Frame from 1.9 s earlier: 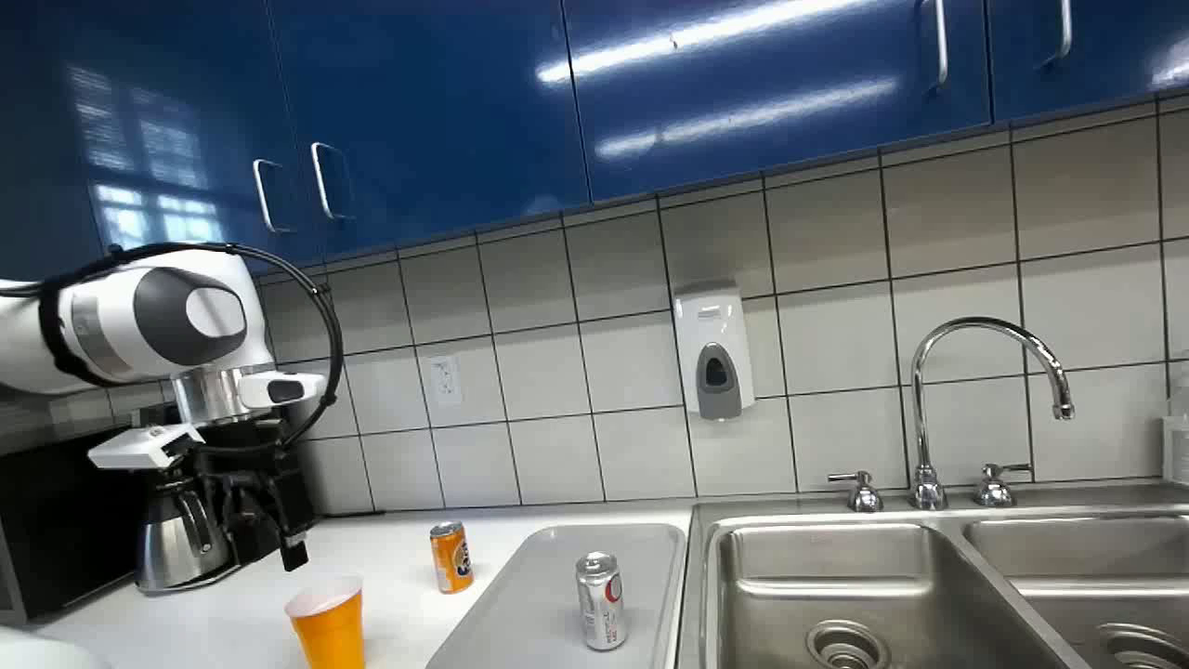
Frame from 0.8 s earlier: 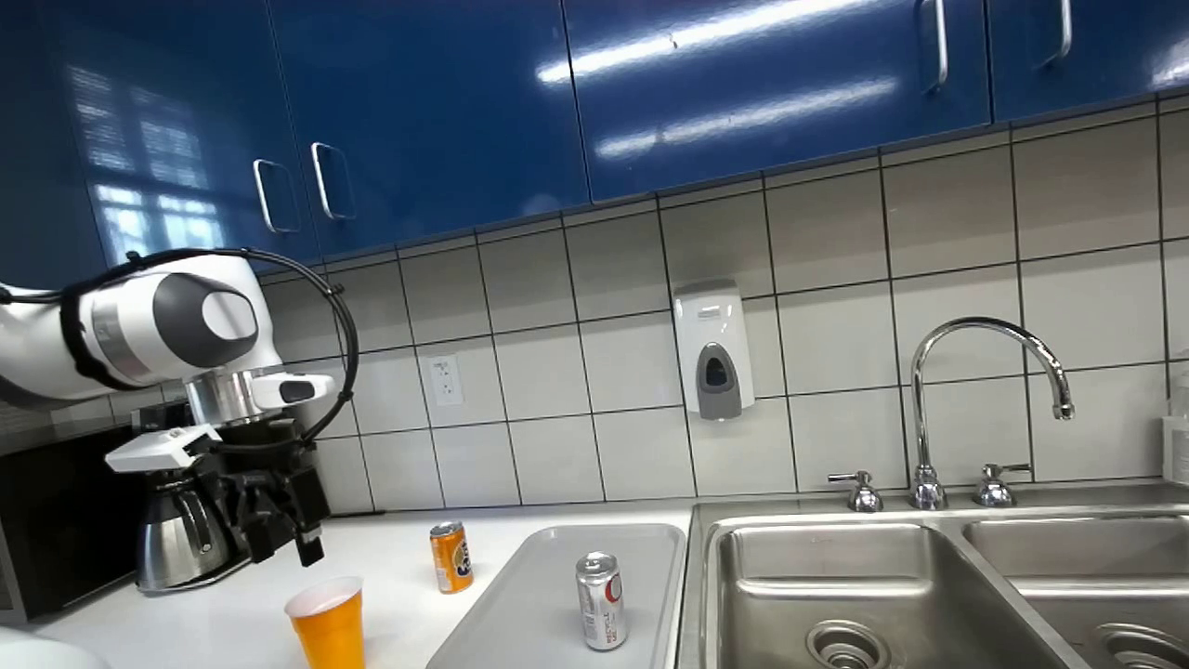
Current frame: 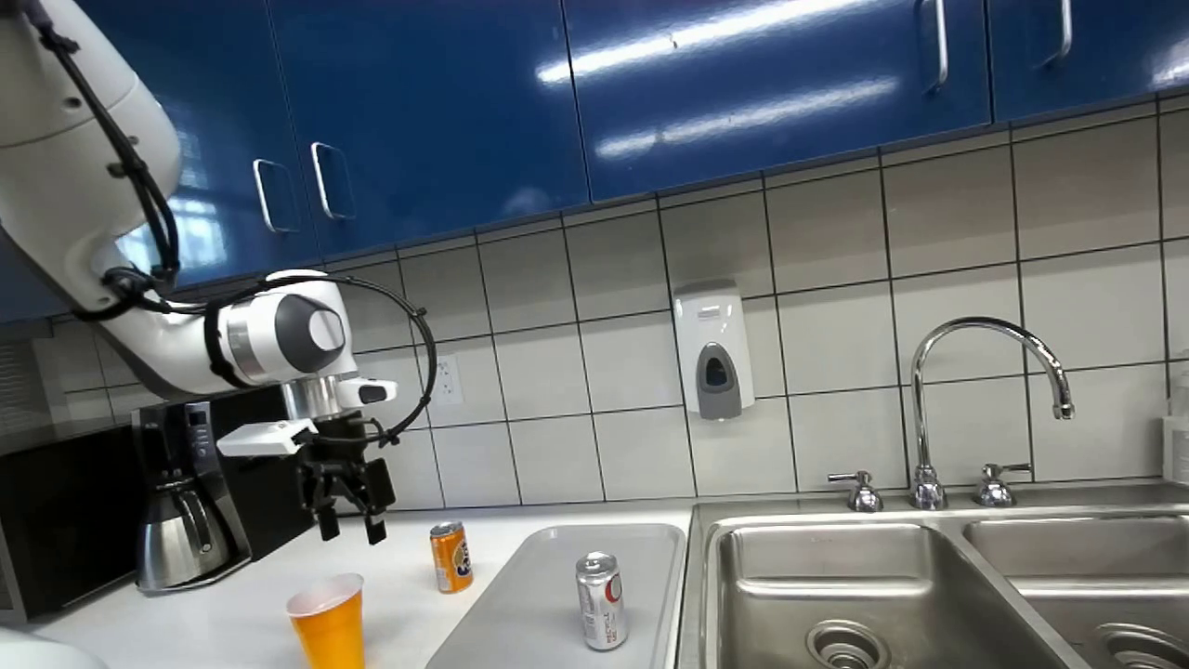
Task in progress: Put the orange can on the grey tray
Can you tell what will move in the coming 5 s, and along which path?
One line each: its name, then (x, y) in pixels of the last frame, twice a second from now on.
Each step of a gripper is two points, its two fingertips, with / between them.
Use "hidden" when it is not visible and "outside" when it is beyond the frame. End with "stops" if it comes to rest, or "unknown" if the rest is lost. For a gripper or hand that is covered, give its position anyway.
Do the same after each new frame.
gripper: (379, 539)/(332, 537) (413, 534)/(370, 530) (438, 528)/(393, 526) (457, 515)/(411, 517) (466, 519)/(419, 522) (468, 525)/(421, 528) (469, 529)/(422, 533) (475, 535)/(429, 538) (469, 537)/(423, 541) (469, 542)/(423, 547) (472, 548)/(425, 554)

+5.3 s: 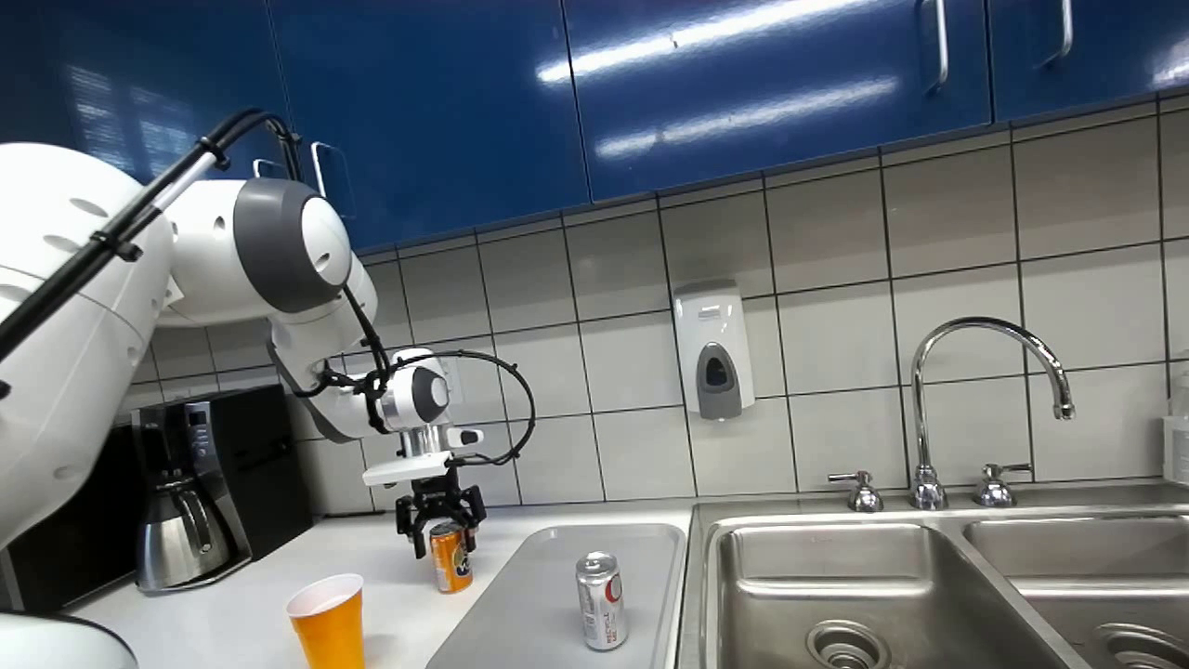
orange soda can: (451, 557) (450, 557) (449, 553) (449, 542) (448, 530) (458, 534) (480, 557) (495, 575) (499, 587) (502, 595) (503, 598)
gripper: (471, 549)/(424, 556) (473, 546)/(425, 553) (465, 552)/(434, 557) (455, 547)/(422, 553) (446, 524)/(412, 530) (485, 523)/(452, 527) (504, 550)/(472, 551) (509, 574)/(477, 573) (511, 582)/(479, 582) (513, 591)/(482, 590) (521, 583)/(474, 582)

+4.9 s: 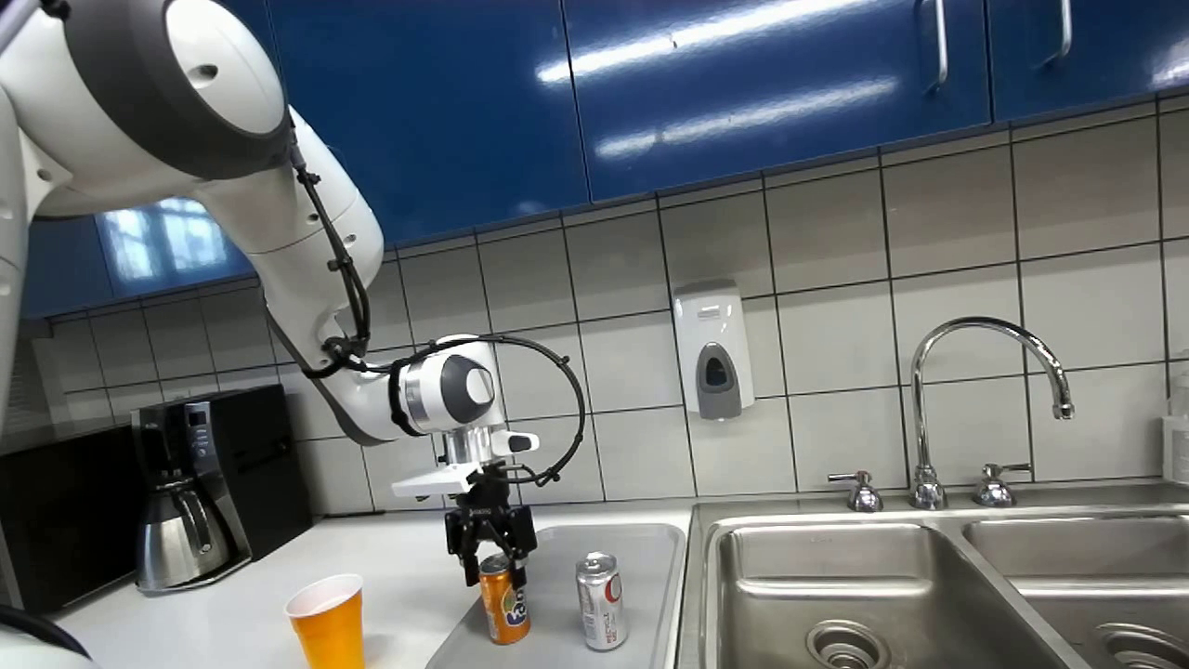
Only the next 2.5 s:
gripper: (520, 586)/(475, 585) (519, 567)/(471, 566) (503, 550)/(454, 551) (451, 590)/(395, 593) (407, 608)/(346, 611) (404, 606)/(344, 608)

